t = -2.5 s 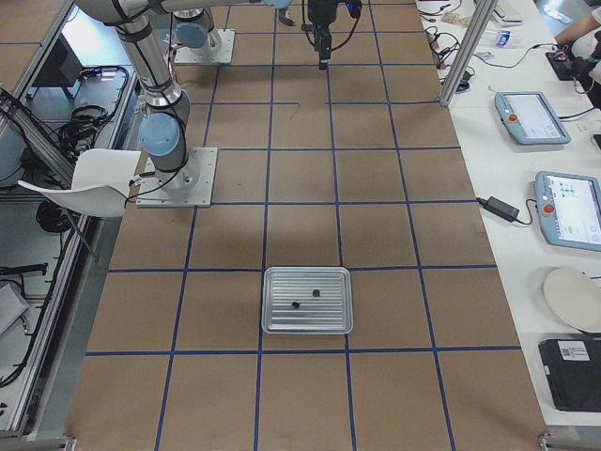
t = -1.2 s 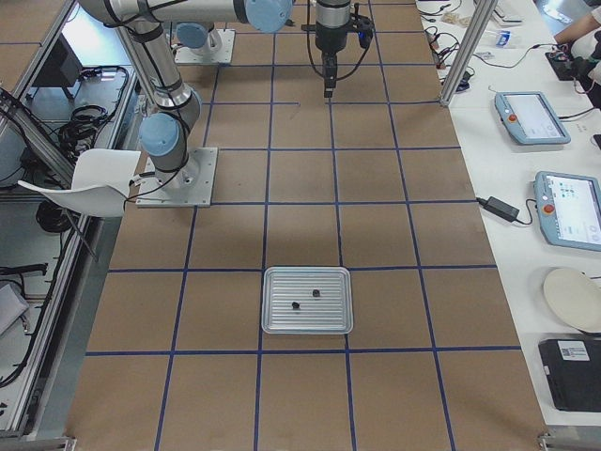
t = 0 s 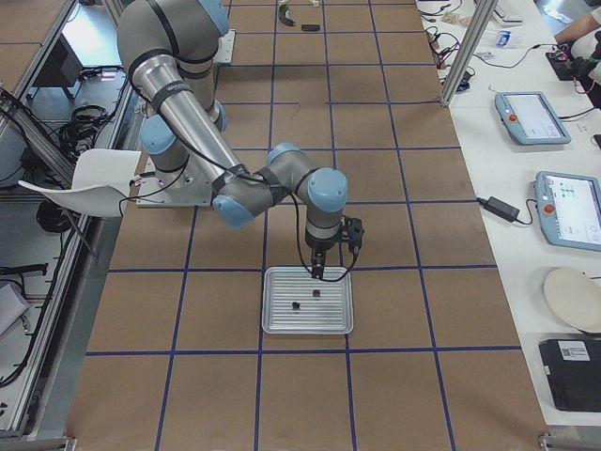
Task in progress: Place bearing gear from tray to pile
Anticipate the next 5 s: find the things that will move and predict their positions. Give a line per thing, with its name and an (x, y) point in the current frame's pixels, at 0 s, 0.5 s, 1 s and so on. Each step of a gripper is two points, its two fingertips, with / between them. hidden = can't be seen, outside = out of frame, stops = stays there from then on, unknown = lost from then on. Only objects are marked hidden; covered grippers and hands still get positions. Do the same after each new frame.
small black bearing gear: (296, 305) (296, 305) (296, 305) (296, 306) (296, 307) (296, 308) (304, 299) (324, 252) (348, 168) (335, 130) (322, 92)
robot's right gripper: (318, 247)/(316, 276) (311, 280)/(307, 309) (306, 289)/(302, 314) (297, 291)/(293, 314) (295, 299)/(293, 309) (296, 304)/(295, 311) (295, 302)/(294, 307) (329, 253)/(329, 257) (351, 154)/(351, 156) (333, 102)/(334, 104) (321, 87)/(322, 89)

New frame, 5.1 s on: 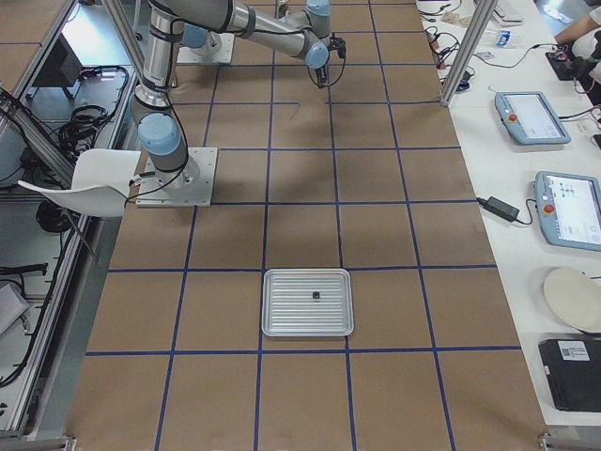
small black bearing gear: (320, 86) hidden hidden (320, 93) (320, 93) (320, 93) (320, 93) (320, 93) (321, 92) (331, 67) hidden
small black bearing gear: (316, 295) (316, 295) (316, 295) (316, 295) (316, 295) (317, 296) (317, 297) (317, 298) (317, 298) (322, 293) (336, 243)
robot's left gripper: outside outside outside/(320, 12) (322, 36)/(325, 49) (321, 68)/(325, 81) (318, 80)/(321, 94) (317, 86)/(319, 96) (317, 89)/(319, 97) (319, 91)/(319, 93) (330, 71)/(330, 73) (334, 25)/(334, 27)
robot's right gripper: (320, 86)/(321, 88) (328, 83)/(331, 95) (350, 122)/(357, 141) (350, 186)/(356, 209) (338, 251)/(341, 278) (323, 276)/(324, 303) (317, 282)/(319, 305) (316, 289)/(317, 302) (316, 291)/(316, 299) (319, 288)/(319, 296) (343, 250)/(343, 257)

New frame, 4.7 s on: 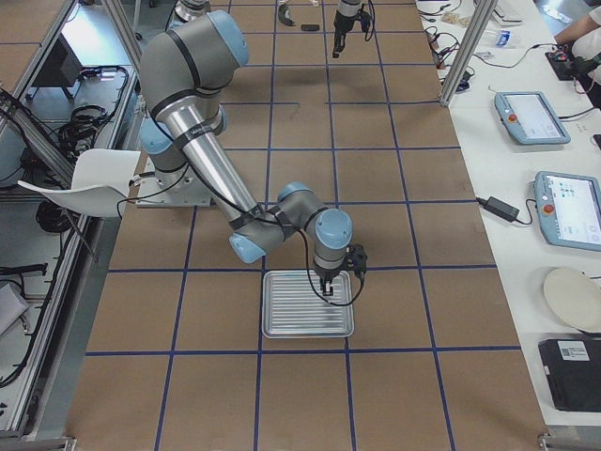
small black bearing gear: (325, 290) (342, 217) (357, 145) (340, 102) (331, 98) (322, 96) stops
robot's left gripper: (334, 54)/(334, 56) (332, 14)/(331, 16) (319, 1)/(319, 3) (311, 7)/(310, 8) (307, 10)/(307, 12) (307, 13)/(307, 15) (309, 10)/(308, 16) (319, 4)/(316, 15) (330, 11)/(329, 23) (331, 34)/(330, 47) (326, 60)/(325, 73)
robot's right gripper: (324, 282)/(325, 290) (353, 220)/(353, 227) (357, 142)/(356, 147) (341, 100)/(340, 104) (322, 88)/(322, 91) (326, 82)/(325, 93) (342, 95)/(345, 112) (333, 68)/(334, 86) (322, 50)/(326, 67) stops

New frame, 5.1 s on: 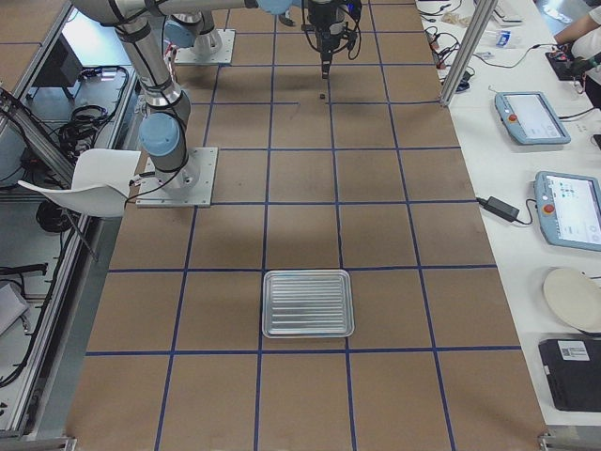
small black bearing gear: (322, 96) (322, 96) (322, 96) (324, 92) (332, 78) (339, 65) hidden hidden hidden hidden hidden
robot's left gripper: (326, 64)/(324, 77) (323, 81)/(321, 94) (324, 87)/(322, 98) (324, 91)/(322, 99) (327, 89)/(326, 93) (338, 62)/(338, 66) (339, 31)/(339, 34) (334, 7)/(334, 10) outside outside/(318, 0) (316, 7)/(315, 9)

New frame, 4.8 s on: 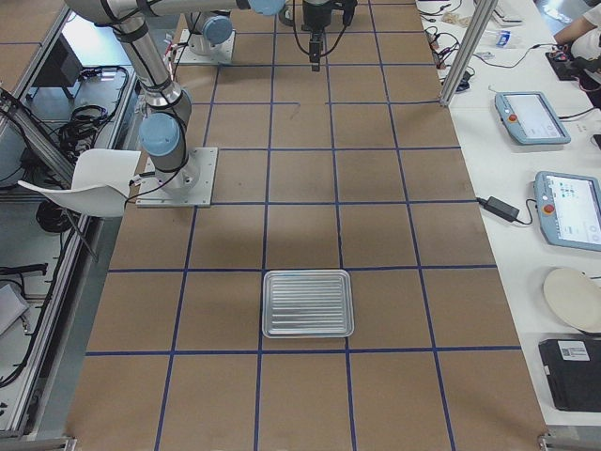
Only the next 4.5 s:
robot's left gripper: (317, 5)/(317, 7) (314, 8)/(313, 10) (308, 12)/(308, 14) (309, 11)/(309, 13) (310, 8)/(308, 14) outside/(311, 8) outside outside outside outside

